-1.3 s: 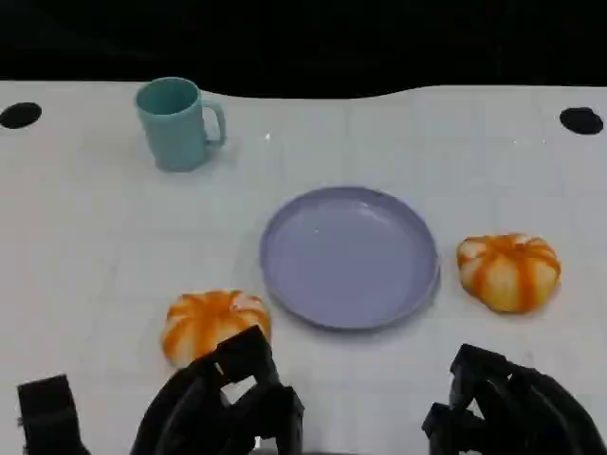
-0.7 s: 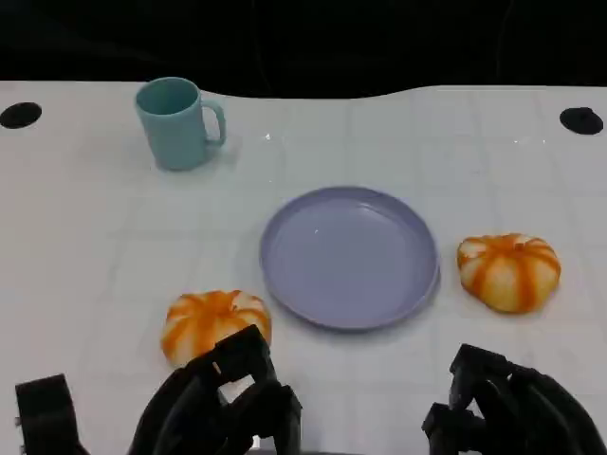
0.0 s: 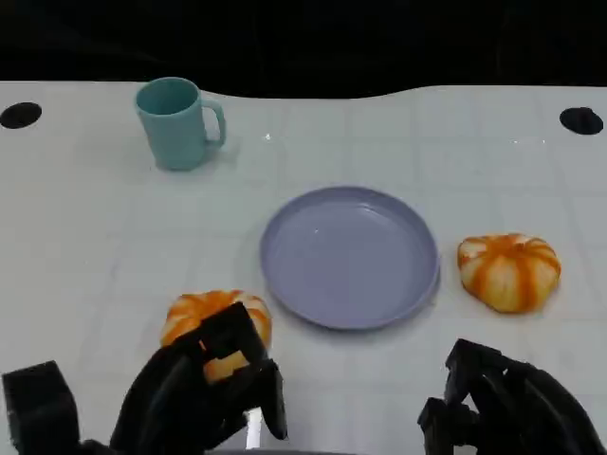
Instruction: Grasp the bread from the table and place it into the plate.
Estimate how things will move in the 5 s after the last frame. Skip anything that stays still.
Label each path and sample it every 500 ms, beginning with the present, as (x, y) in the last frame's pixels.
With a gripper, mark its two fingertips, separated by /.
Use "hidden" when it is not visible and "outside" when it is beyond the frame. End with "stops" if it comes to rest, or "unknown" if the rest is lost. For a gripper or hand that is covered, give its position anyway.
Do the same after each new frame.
orange-striped bread roll: (216, 335) (216, 335) (216, 335) (216, 335) (216, 335) (216, 335) (213, 330) (209, 319) (203, 314) (193, 294) (191, 247)
left gripper: (282, 437)/(266, 391) (270, 345)/(277, 309) (255, 373)/(280, 269) (213, 370)/(262, 261) (218, 374)/(259, 276) (219, 377)/(254, 293) (214, 371)/(243, 304) (218, 360)/(238, 303) (214, 349)/(236, 300) (209, 332)/(229, 277) (213, 283)/(228, 225)

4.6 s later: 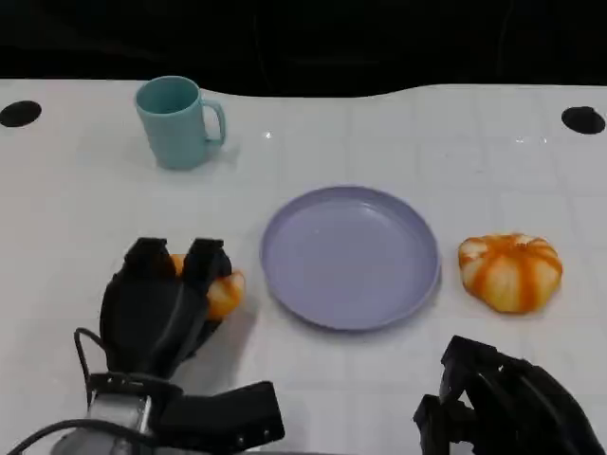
orange-striped bread roll: (191, 289) (191, 236) (239, 212) (285, 218) (303, 240) (320, 262) (328, 272) stops
left gripper: (208, 328)/(228, 272) (214, 272)/(229, 213) (256, 246)/(277, 190) (299, 254)/(322, 203) (313, 268)/(345, 200) (328, 282)/(368, 197) (341, 291)/(375, 190) (343, 290)/(366, 201) (327, 307)/(344, 258) (307, 362)/(315, 327) (299, 391)/(301, 366)

